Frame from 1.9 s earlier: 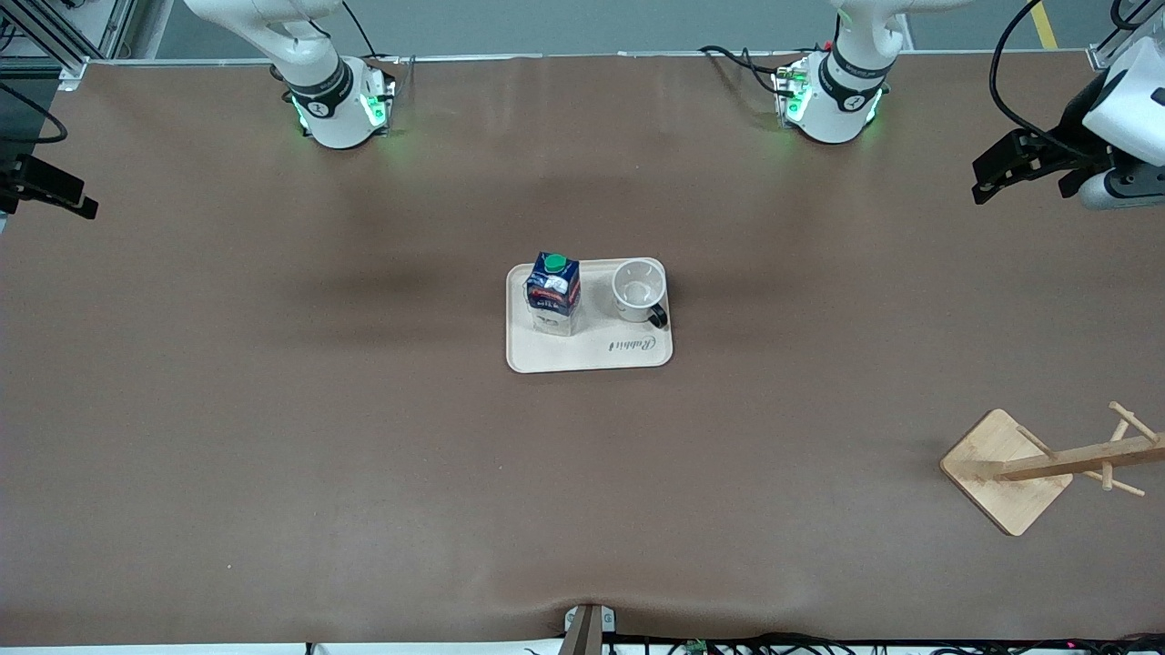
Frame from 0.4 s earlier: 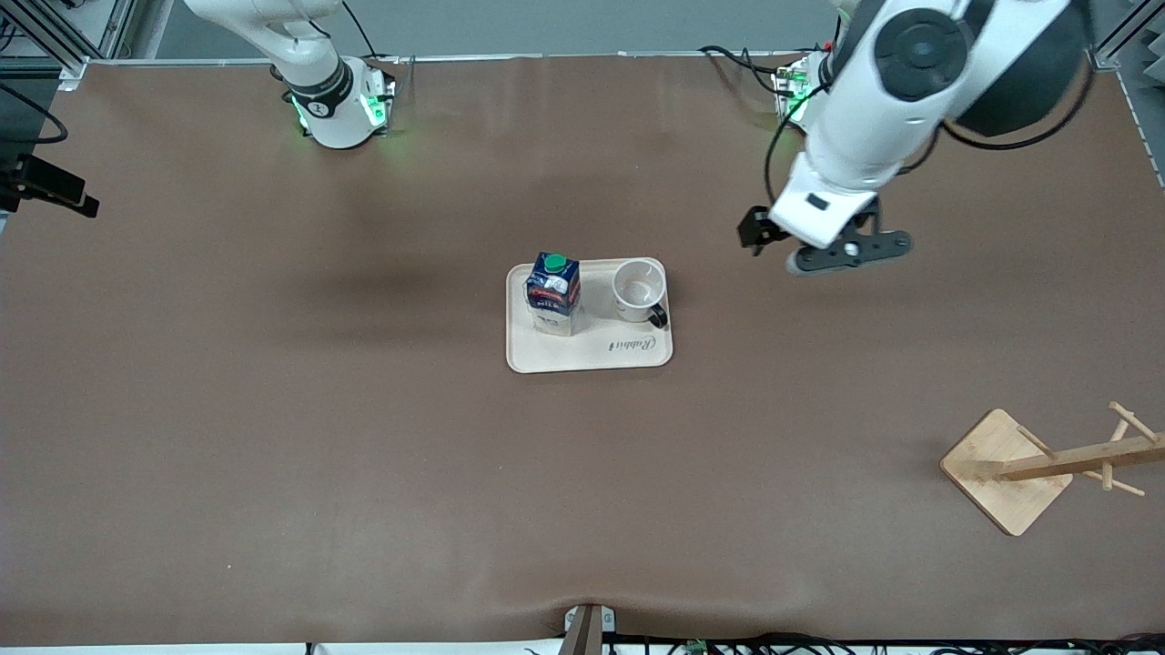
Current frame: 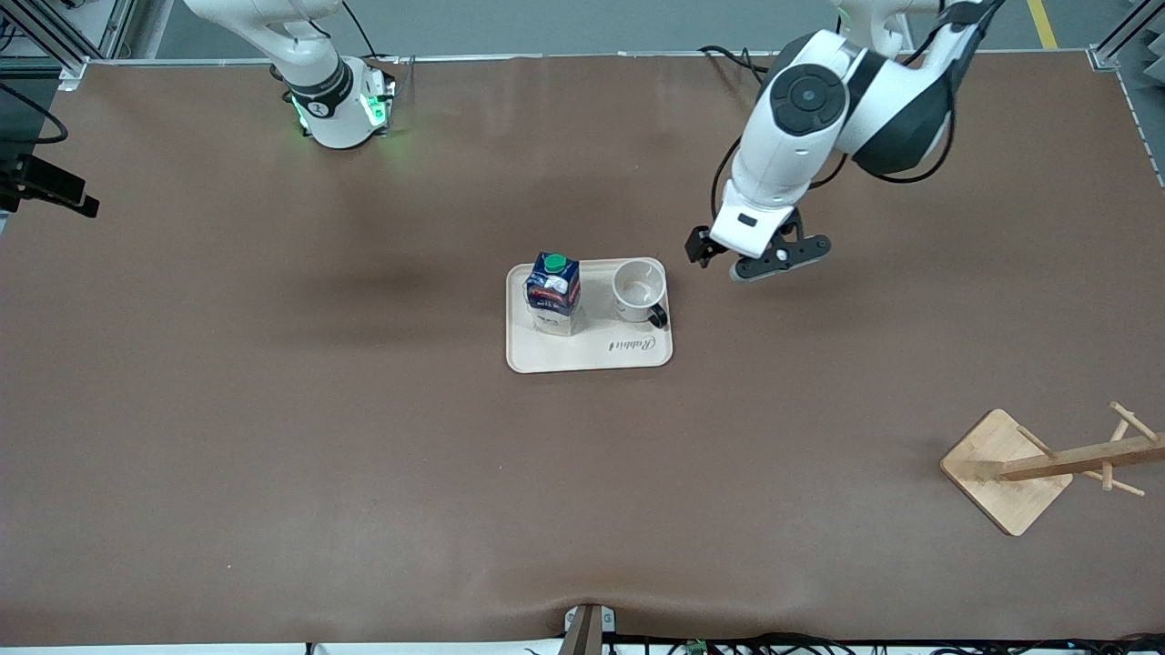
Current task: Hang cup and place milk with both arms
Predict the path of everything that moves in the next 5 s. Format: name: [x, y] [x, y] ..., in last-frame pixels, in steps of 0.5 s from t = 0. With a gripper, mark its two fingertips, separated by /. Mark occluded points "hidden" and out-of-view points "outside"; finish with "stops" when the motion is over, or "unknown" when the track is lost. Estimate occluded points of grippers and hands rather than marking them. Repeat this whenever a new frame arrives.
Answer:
white smiley mug: [639, 291] [639, 291] [639, 291] [638, 297] [673, 298] [762, 307] [865, 306] [978, 309] [1030, 320] [1078, 332] [1091, 346]
robot's left gripper: [704, 261]/[757, 245] [652, 260]/[691, 243] [645, 277]/[670, 262] [654, 279]/[657, 277] [693, 275]/[696, 273] [795, 291]/[800, 290] [898, 295]/[903, 295] [1025, 304]/[1031, 304] [1072, 323]/[1078, 324] [1126, 336]/[1131, 337] [1134, 350]/[1139, 351]
robot's right gripper: [20, 205]/[94, 210] [21, 205]/[94, 210] [21, 205]/[94, 210] [24, 208]/[97, 213] [29, 215]/[102, 220] [55, 242]/[123, 246] [77, 272]/[143, 276] [199, 285]/[256, 292] [415, 276]/[466, 296] [491, 273]/[537, 296] [524, 271]/[569, 290]

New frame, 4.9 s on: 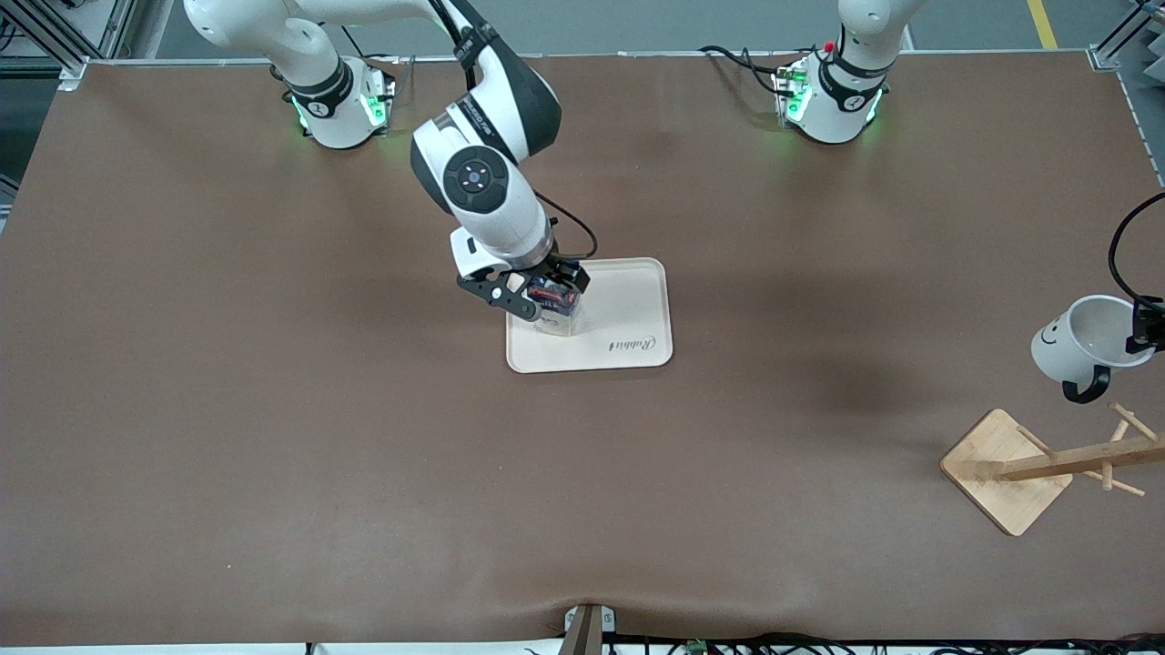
white smiley mug: [1089, 344] [1103, 357] [1107, 367] [1110, 377] [1096, 412] [1086, 437] [1084, 439] [1084, 435] [1090, 424] [1093, 418] [1089, 428]
blue milk carton: [553, 293] [549, 298] [435, 311] [313, 326] [242, 333] [234, 333] [237, 328] stops
robot's left gripper: [1131, 346]/[1137, 348] [1149, 360]/[1155, 361] [1156, 369]/[1162, 371] [1160, 377]/outside [1140, 374]/outside [1115, 331]/outside [1050, 292]/[1131, 288] [1038, 271]/[1123, 268] [1008, 241]/[1091, 238] [1000, 218]/[1081, 214] [984, 205]/[1064, 200]
robot's right gripper: [528, 266]/[574, 287] [524, 280]/[558, 295] [443, 284]/[475, 303] [270, 322]/[305, 334] [182, 333]/[217, 337] [189, 331]/[222, 334] [186, 329]/[225, 333] [179, 326]/[231, 331] [179, 326]/[231, 331] [179, 326]/[231, 330] [190, 309]/[240, 313]

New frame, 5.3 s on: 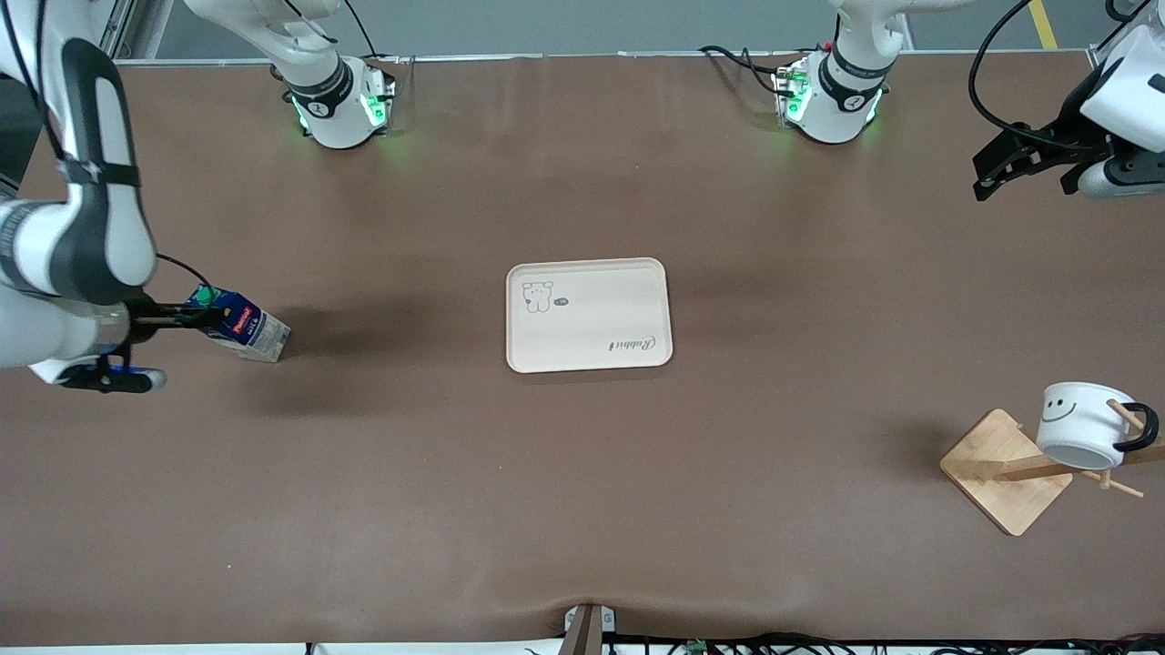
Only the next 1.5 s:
robot's right gripper: [167, 310]/[221, 314] [112, 270]/[188, 264] [20, 212]/[98, 208] [48, 206]/[126, 198]

